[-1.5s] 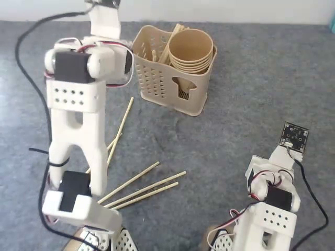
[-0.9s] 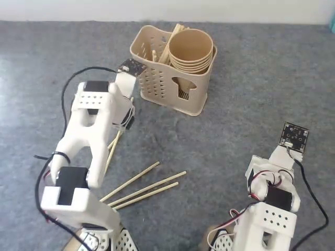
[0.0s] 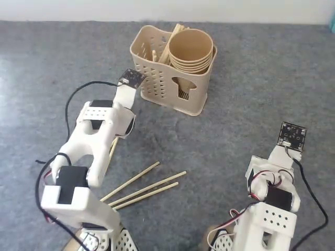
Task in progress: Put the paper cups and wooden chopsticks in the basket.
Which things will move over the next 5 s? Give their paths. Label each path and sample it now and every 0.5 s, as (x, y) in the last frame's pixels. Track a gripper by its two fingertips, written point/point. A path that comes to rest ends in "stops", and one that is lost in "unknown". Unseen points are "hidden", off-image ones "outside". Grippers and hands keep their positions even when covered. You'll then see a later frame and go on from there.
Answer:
wooden chopstick: (117, 136) (112, 122) (108, 109) (103, 95) (115, 51) (129, 21) (143, 24) (152, 48) (157, 54) (158, 50) (158, 50)
left gripper: (114, 134)/(119, 135) (109, 121)/(115, 122) (105, 107)/(110, 108) (100, 93)/(106, 94) (112, 48)/(118, 49) (126, 4)/(133, 5) (139, 5)/(146, 6) (138, 25)/(166, 27) (86, 48)/(125, 48) (82, 128)/(117, 127) (89, 152)/(117, 152)

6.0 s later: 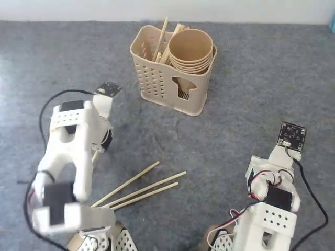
wooden chopstick: (92, 163) (92, 122) (93, 81) (109, 19) (135, 20) (149, 53) (154, 70) stops
left gripper: (94, 148)/(104, 150) (92, 109)/(100, 110) (89, 69)/(97, 69) (97, 6)/(105, 5) (127, 2)/(138, 3) (120, 22)/(150, 25) (58, 82)/(109, 81) (10, 125)/(40, 111) outside outside outside
right gripper: (259, 170)/(264, 172) (259, 170)/(264, 172) (259, 170)/(264, 172) (259, 170)/(264, 172) (259, 170)/(264, 172) (257, 170)/(262, 171) (248, 168)/(254, 169) (209, 167)/(216, 161) (176, 174)/(181, 164) (144, 185)/(146, 169) (127, 189)/(127, 176)

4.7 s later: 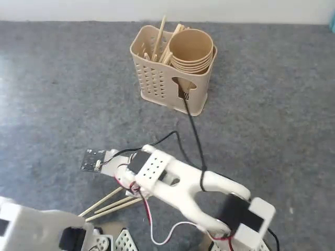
wooden chopstick: (119, 189) (117, 190) (112, 191) (102, 166) (86, 103) (113, 84) (139, 65) (165, 46) (165, 49) stops
left gripper: outside outside outside outside outside outside outside outside outside (3, 146)/(12, 129) (29, 132)/(69, 132)
right gripper: (131, 189)/(132, 172) (123, 190)/(122, 180) (116, 192)/(114, 187) (109, 170)/(109, 165) (94, 112)/(99, 107) (116, 81)/(125, 78) (137, 50)/(151, 48) (159, 19)/(177, 19) (192, 58)/(213, 58) (220, 99)/(243, 98) (230, 137)/(249, 135)

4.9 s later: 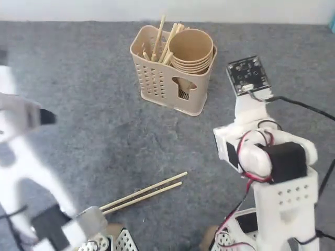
wooden chopstick: (141, 192) (141, 192) (141, 192) (141, 192) (142, 189) (149, 181) (153, 172) (162, 169) (179, 176) stops
wooden chopstick: (133, 202) (133, 202) (133, 202) (133, 202) (136, 191) (146, 179) (154, 159) (140, 114) (127, 75) (137, 64) (147, 53)
left gripper: (13, 124)/(55, 118) (92, 165)/(122, 186) (127, 178)/(140, 201) (137, 187)/(148, 208) (140, 188)/(142, 195) (150, 175)/(153, 181) (157, 154)/(161, 160) (140, 109)/(148, 112) (124, 73)/(134, 73) (130, 53)/(149, 51) (137, 34)/(163, 29)
right gripper: (226, 134)/(246, 131) (246, 152)/(263, 151) (250, 153)/(266, 152) (253, 153)/(269, 152) (253, 153)/(269, 152) (250, 158)/(266, 156) (247, 162)/(261, 161) (240, 167)/(252, 167) (234, 171)/(245, 170) stops

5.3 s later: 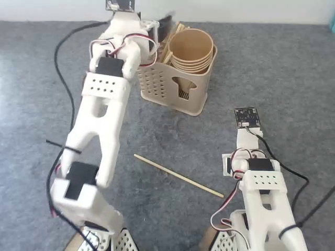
wooden chopstick: (179, 176) (179, 176) (179, 176) (179, 176) (179, 176) (179, 174) (179, 172) (177, 169) (175, 169) (165, 174) (171, 164)
left gripper: (140, 22)/(172, 16) (113, 48)/(169, 55) (128, 146)/(165, 156) (150, 167)/(169, 193) (159, 166)/(171, 187) (162, 167)/(170, 182) (166, 168)/(169, 177) (169, 168)/(170, 173) (166, 168)/(168, 174) (154, 175)/(156, 180) (160, 166)/(163, 171)
right gripper: (234, 172)/(245, 171) (234, 172)/(245, 171) (234, 172)/(245, 171) (234, 172)/(245, 171) (234, 172)/(245, 171) (234, 172)/(245, 171) (234, 172)/(245, 171) (234, 172)/(245, 171) (234, 172)/(245, 171) (250, 165)/(258, 167) (250, 156)/(257, 157)

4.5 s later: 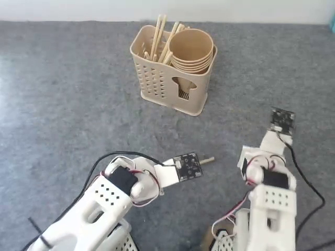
wooden chopstick: (165, 174) (171, 164) (177, 154) (176, 131) (164, 90) (153, 48) (150, 24) (154, 33) (150, 42) stops
left gripper: (154, 175)/(156, 180) (160, 166)/(163, 171) (167, 157)/(170, 162) (167, 133)/(171, 137) (157, 85)/(162, 88) (148, 38)/(153, 39) (147, 5)/(154, 7) (146, 5)/(163, 7) (129, 8)/(162, 11) (69, 35)/(107, 33) (74, 90)/(79, 91)
right gripper: (250, 165)/(258, 167) (250, 156)/(257, 157) (250, 148)/(256, 147) (250, 142)/(255, 141) (250, 142)/(255, 141) (250, 142)/(255, 141) (250, 142)/(255, 141) (250, 142)/(255, 141) (250, 142)/(255, 141) (241, 150)/(246, 149) (249, 144)/(254, 142)

